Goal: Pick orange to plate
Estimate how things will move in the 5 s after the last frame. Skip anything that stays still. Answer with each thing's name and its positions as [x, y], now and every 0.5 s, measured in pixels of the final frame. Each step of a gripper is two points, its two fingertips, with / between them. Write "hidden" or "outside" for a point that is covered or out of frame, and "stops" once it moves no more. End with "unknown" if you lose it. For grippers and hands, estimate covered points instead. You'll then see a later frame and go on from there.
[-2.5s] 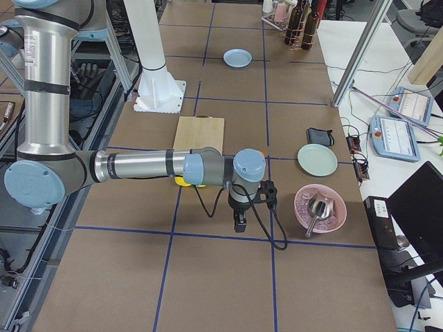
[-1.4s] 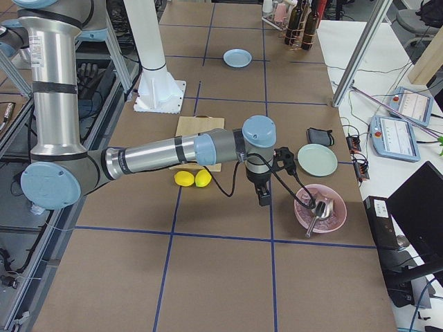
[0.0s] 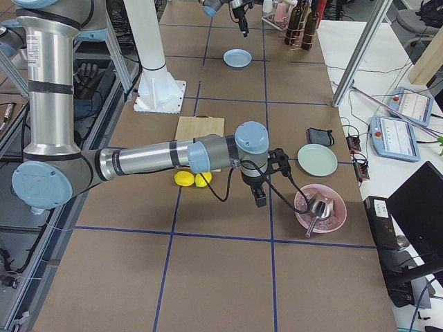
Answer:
light blue plate: [237, 58] [237, 58] [237, 58] [239, 60] [244, 66] [256, 80] [258, 91] [255, 97] [253, 98] stops
robot's left gripper: [248, 34]/[246, 37] [242, 47]/[242, 49] [240, 50]/[240, 52] [240, 51]/[240, 51] [244, 54]/[244, 54] [258, 68]/[258, 68] [258, 82]/[258, 83] [255, 87]/[255, 87] [253, 88]/[253, 88] [257, 72]/[254, 78] [272, 32]/[265, 39]

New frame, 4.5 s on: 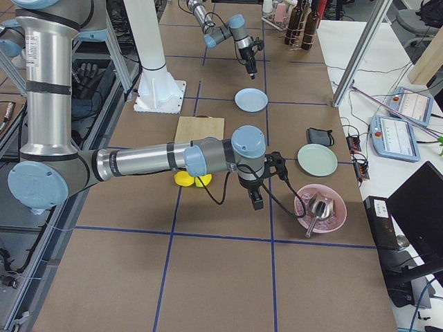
orange: hidden hidden hidden hidden hidden hidden [257, 158] [257, 158] [257, 157] [258, 145] [260, 114]
robot's left gripper: [257, 72]/[254, 78] [272, 32]/[265, 39] outside/[271, 1] outside outside stops
robot's right gripper: [249, 183]/[256, 205] [251, 180]/[259, 202] [250, 180]/[258, 202] [252, 175]/[262, 196] [255, 162]/[264, 182] [258, 141]/[265, 156] [256, 145]/[262, 159] [254, 150]/[260, 163] [253, 153]/[259, 166] [258, 145]/[263, 155] [261, 111]/[264, 120]

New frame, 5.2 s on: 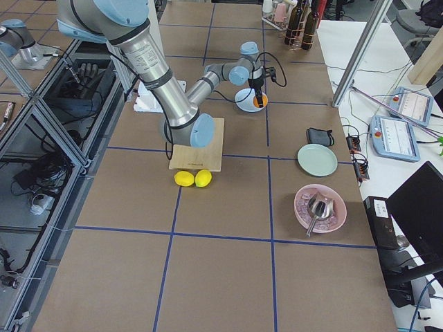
robot's right gripper: [260, 100]/[261, 109] [255, 94]/[256, 102] [253, 96]/[253, 103] [253, 92]/[254, 101] [265, 87]/[268, 97] [275, 111]/[285, 124] [270, 159]/[281, 176] [239, 202]/[245, 224] [227, 211]/[229, 234] stops

